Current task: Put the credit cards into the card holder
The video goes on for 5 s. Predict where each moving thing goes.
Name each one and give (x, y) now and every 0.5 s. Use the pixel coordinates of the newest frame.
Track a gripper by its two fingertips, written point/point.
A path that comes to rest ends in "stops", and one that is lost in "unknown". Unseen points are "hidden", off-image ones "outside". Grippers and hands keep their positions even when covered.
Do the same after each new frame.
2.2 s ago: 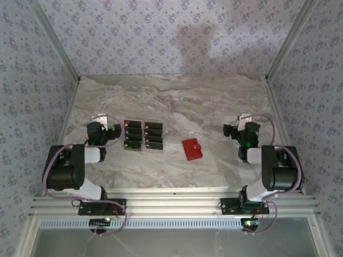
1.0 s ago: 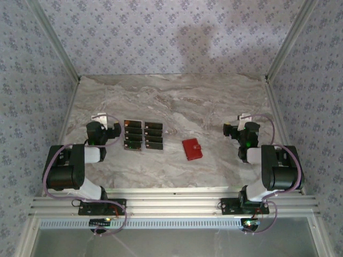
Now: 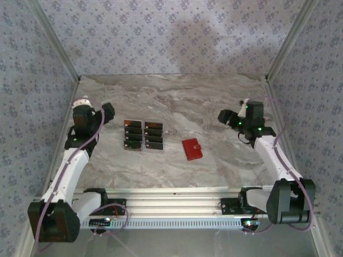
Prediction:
robot's left gripper: (89, 113)/(107, 105) (106, 132)/(123, 125) (107, 134)/(124, 126) (110, 136)/(127, 128) (110, 136)/(128, 129) (110, 136)/(128, 129) (112, 138)/(130, 131) (121, 135)/(139, 130) (122, 133)/(141, 128) (123, 132)/(141, 127) (133, 128)/(152, 125)
robot's right gripper: (221, 115)/(233, 121) (196, 143)/(209, 142) (192, 148)/(204, 147) (193, 146)/(204, 146) (192, 146)/(203, 146) (192, 146)/(199, 146) (196, 143)/(200, 143) (197, 144)/(204, 144) (191, 142)/(198, 141) (194, 142)/(196, 142) (197, 139)/(197, 139)

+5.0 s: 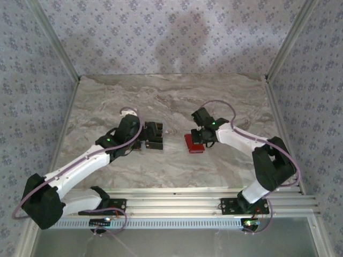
red card holder: (195, 143) (196, 138) (196, 135) (197, 136) (196, 139) (193, 138) (190, 137) (177, 126) (176, 128) (177, 131) (179, 132)
robot's left gripper: (133, 128)/(152, 125) (159, 129)/(176, 125) (172, 129)/(187, 122) (183, 130)/(191, 125) (189, 127)/(189, 127) (187, 125)/(187, 125) (185, 124)/(185, 124) (170, 113)/(170, 113) (168, 115)/(168, 115) (173, 119)/(173, 119) (173, 118)/(174, 118)
robot's right gripper: (197, 139)/(197, 139) (199, 131)/(199, 131) (199, 130)/(199, 130) (198, 130)/(199, 130) (204, 133)/(205, 133) (202, 133)/(211, 135) (197, 132)/(206, 135) (195, 134)/(204, 136) (189, 135)/(198, 137) (187, 131)/(194, 132) (188, 131)/(192, 132)

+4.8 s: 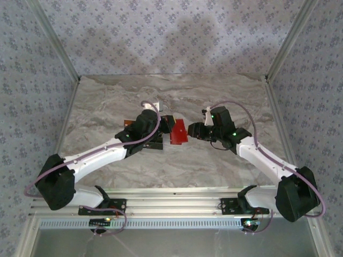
red card holder: (178, 132) (179, 133) (182, 137) (189, 148) (197, 149) (200, 150) (204, 152) (206, 153) (205, 152) (200, 147) (200, 146)
robot's left gripper: (173, 118)/(173, 118) (174, 119)/(175, 119) (176, 122)/(176, 122) (176, 135)/(186, 134) (181, 137)/(193, 137) (182, 138)/(195, 139) (180, 139)/(193, 140) stops
robot's right gripper: (188, 130)/(193, 132) (189, 132)/(190, 132) (192, 133)/(192, 133) (202, 142)/(203, 143) (205, 144)/(206, 144) (207, 141)/(207, 141) (217, 151)/(220, 153) (214, 149)/(221, 153) (216, 155)/(216, 155) (209, 144)/(209, 144) (209, 144)/(209, 145)

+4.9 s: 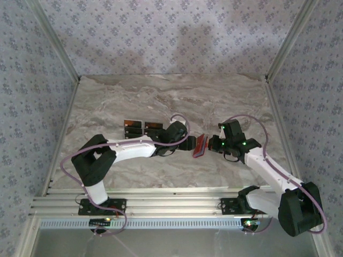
robot's left gripper: (181, 140)/(193, 141) (184, 137)/(197, 138) (189, 136)/(202, 137) (186, 139)/(199, 140) (180, 149)/(188, 150) (182, 152)/(189, 152) (183, 153)/(190, 153) (184, 154)/(190, 154) (175, 152)/(188, 153) (174, 151)/(184, 153) (174, 153)/(183, 155)
robot's right gripper: (209, 144)/(210, 145) (208, 145)/(209, 145) (208, 145)/(208, 145) (208, 145)/(208, 145) (215, 151)/(216, 151) (214, 149)/(219, 151) (203, 147)/(209, 149) stops

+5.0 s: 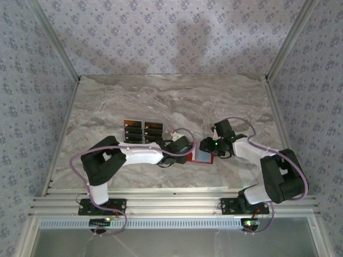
robot's left gripper: (174, 153)/(183, 155) (174, 153)/(183, 155) (171, 156)/(182, 158) (180, 156)/(191, 160) (181, 154)/(192, 158) (181, 151)/(193, 156) (187, 152)/(198, 158) (185, 153)/(196, 158) (184, 153)/(194, 158) (184, 153)/(194, 158) (180, 152)/(192, 157)
robot's right gripper: (201, 148)/(209, 150) (195, 148)/(202, 150) (194, 148)/(201, 150) (194, 147)/(201, 150) (194, 147)/(201, 149) (194, 147)/(201, 149) (194, 147)/(201, 149) (194, 147)/(201, 149) (196, 144)/(204, 147) (198, 143)/(205, 147) (191, 145)/(199, 148)

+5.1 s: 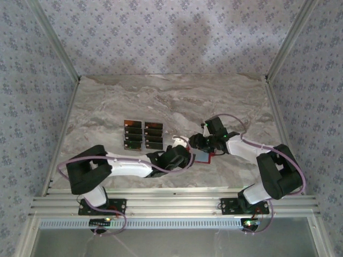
clear stand with black cards: (144, 135) (144, 135) (144, 135) (144, 135) (144, 135) (145, 134) (148, 131) (160, 123) (172, 118) (182, 117) (191, 116)
robot's left gripper: (179, 149)/(192, 154) (168, 141)/(183, 145) (134, 127)/(151, 124) (111, 132)/(125, 122) (119, 130)/(131, 121) (122, 128)/(134, 119) (130, 127)/(142, 118) (140, 121)/(153, 114) (156, 113)/(169, 107) (170, 112)/(184, 107) (170, 113)/(184, 108)
robot's right gripper: (189, 144)/(196, 147) (180, 146)/(187, 148) (176, 139)/(184, 140) (165, 144)/(175, 143) (161, 147)/(171, 145) (162, 145)/(172, 143) (167, 140)/(177, 139) (176, 133)/(185, 133) (189, 130)/(199, 131) (201, 127)/(210, 129) (203, 125)/(212, 127)

